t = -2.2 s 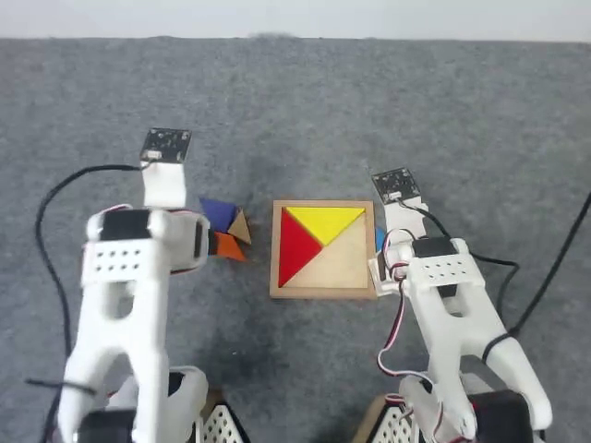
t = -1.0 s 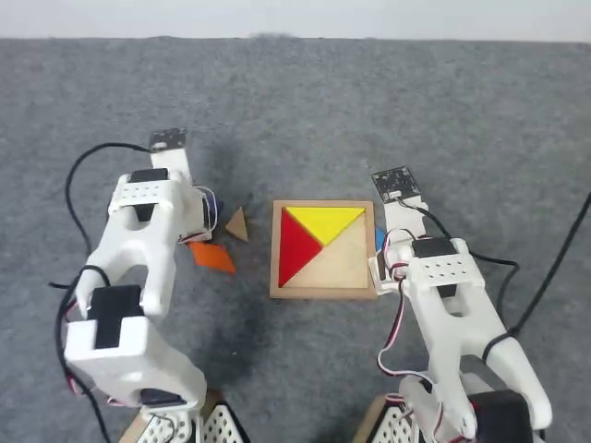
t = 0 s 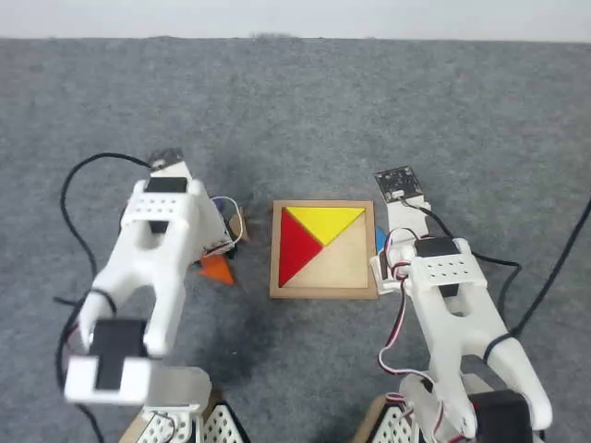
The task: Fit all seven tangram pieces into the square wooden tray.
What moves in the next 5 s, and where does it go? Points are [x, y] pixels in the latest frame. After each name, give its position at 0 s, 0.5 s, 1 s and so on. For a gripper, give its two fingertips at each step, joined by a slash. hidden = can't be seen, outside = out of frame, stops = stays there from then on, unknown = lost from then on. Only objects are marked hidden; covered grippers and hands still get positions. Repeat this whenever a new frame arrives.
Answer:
orange parallelogram: [211, 266] [213, 267] hidden [182, 234] [180, 237] [179, 236] [179, 234] [239, 232] hidden hidden [322, 273]
left gripper: [200, 262]/[232, 254] [202, 285]/[238, 278] [177, 251]/[206, 259] [141, 234]/[166, 249] [157, 231]/[185, 248] [169, 229]/[192, 243] [171, 226]/[191, 240] [235, 226]/[255, 241] [300, 251]/[317, 267] [312, 259]/[330, 277] [295, 256]/[316, 274]
right gripper: [384, 273]/[401, 269] [385, 273]/[402, 269] [385, 273]/[402, 269] [385, 273]/[402, 269] [385, 273]/[402, 269] [386, 273]/[402, 269] [386, 273]/[403, 269] [393, 272]/[409, 269] [413, 268]/[429, 268] [417, 268]/[434, 268] [412, 269]/[428, 268]

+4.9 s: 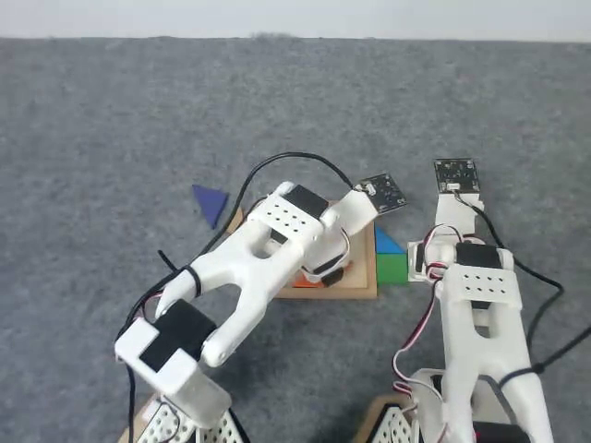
orange parallelogram: [322, 273] [322, 273] [322, 273] [322, 273] [322, 273] [330, 267] [337, 262] [344, 256] [350, 246] [356, 237] [356, 237]
left gripper: [313, 260]/[333, 281] [224, 239]/[247, 249] [169, 287]/[193, 291] stops
right gripper: [416, 268]/[432, 268] [397, 274]/[414, 271] [336, 302]/[350, 293] [319, 289]/[331, 278] [313, 283]/[326, 272] [320, 274]/[333, 264] [327, 266]/[341, 256] [333, 257]/[348, 247] [344, 246]/[359, 238] [355, 235]/[370, 228] [370, 247]/[385, 242]

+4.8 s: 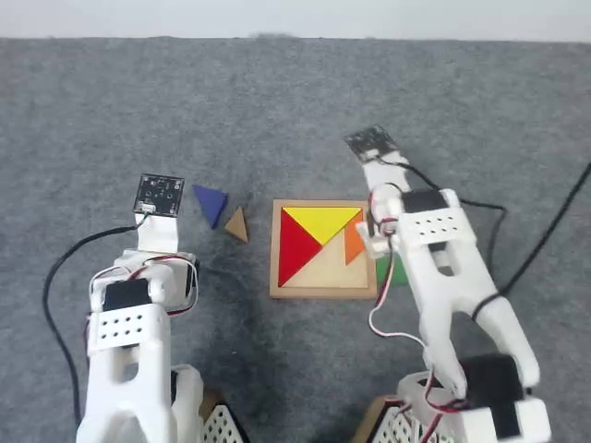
small brown triangle: [237, 226] [237, 226] [237, 226] [237, 226] [237, 226] [237, 226] [237, 226] [236, 232] [235, 237] [235, 241] [234, 247]
left gripper: [168, 287]/[192, 291] [168, 287]/[192, 291] [172, 275]/[195, 279] [198, 242]/[222, 247] [228, 219]/[254, 223] [227, 219]/[253, 223] [226, 219]/[252, 223] [227, 221]/[251, 224] [224, 228]/[252, 232] [221, 236]/[250, 241] [220, 242]/[247, 247]
right gripper: [368, 242]/[384, 236] [371, 256]/[387, 250] [389, 262]/[405, 258] [418, 265]/[435, 266] [427, 276]/[443, 277] stops

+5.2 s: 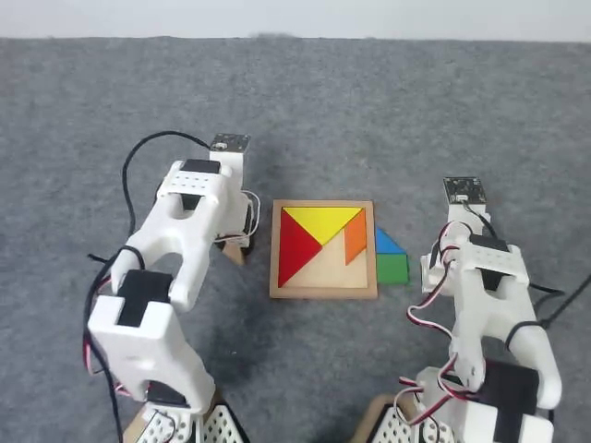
small brown triangle: [234, 249] [259, 246] [316, 249] hidden hidden hidden hidden hidden [335, 246] stops
left gripper: [221, 245]/[247, 249] [248, 238]/[273, 246] [307, 238]/[330, 250] [321, 243]/[342, 256] [322, 249]/[340, 263] [322, 254]/[339, 269] [322, 261]/[338, 276] [324, 248]/[339, 264] [290, 235]/[307, 248] [224, 239]/[244, 246] [183, 246]/[204, 247]
right gripper: [427, 276]/[443, 277] [427, 276]/[443, 277] [427, 276]/[443, 277] [427, 276]/[443, 277] [427, 276]/[443, 277] [427, 276]/[443, 277] [427, 276]/[443, 277] [427, 276]/[443, 277] [427, 276]/[443, 277] [402, 267]/[420, 265] [375, 260]/[397, 255]

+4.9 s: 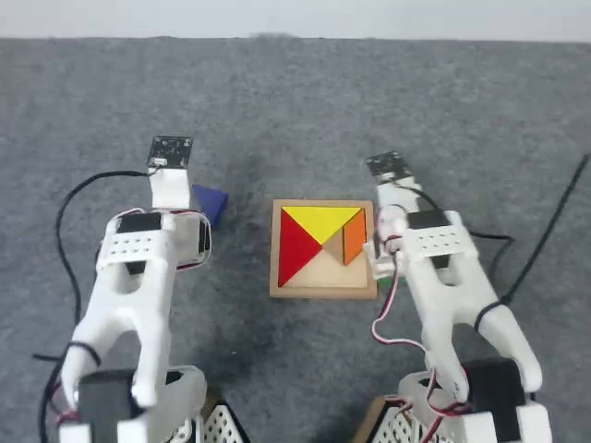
green square: [392, 269] [392, 266] [395, 258] [394, 259] [393, 259] hidden hidden hidden hidden [327, 266] [324, 266]
right gripper: [377, 260]/[397, 256] [370, 257]/[394, 251] [387, 247]/[411, 245] [372, 247]/[402, 241] [376, 259]/[407, 253] [360, 267]/[390, 257] [339, 273]/[367, 258] [317, 279]/[344, 259] [311, 281]/[339, 259] [333, 258]/[360, 241] [329, 256]/[351, 243]

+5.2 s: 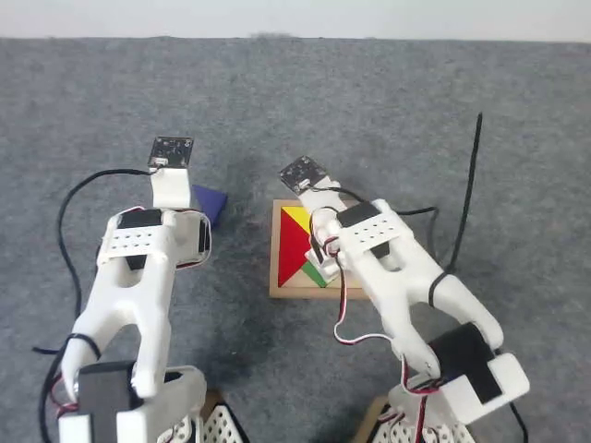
left gripper: [184, 246]/[205, 247] [184, 246]/[205, 247] [184, 245]/[205, 247] [183, 244]/[204, 246] [183, 239]/[205, 240] [185, 209]/[208, 206] [175, 207]/[198, 204] [170, 209]/[193, 206] stops
right gripper: [319, 263]/[339, 250] [319, 257]/[338, 246] [322, 251]/[339, 241] [341, 242]/[359, 233] [382, 234]/[401, 229] [388, 234]/[409, 230] [379, 229]/[402, 221] [372, 231]/[399, 218] [374, 235]/[399, 221] [377, 238]/[399, 225] [380, 243]/[401, 230]

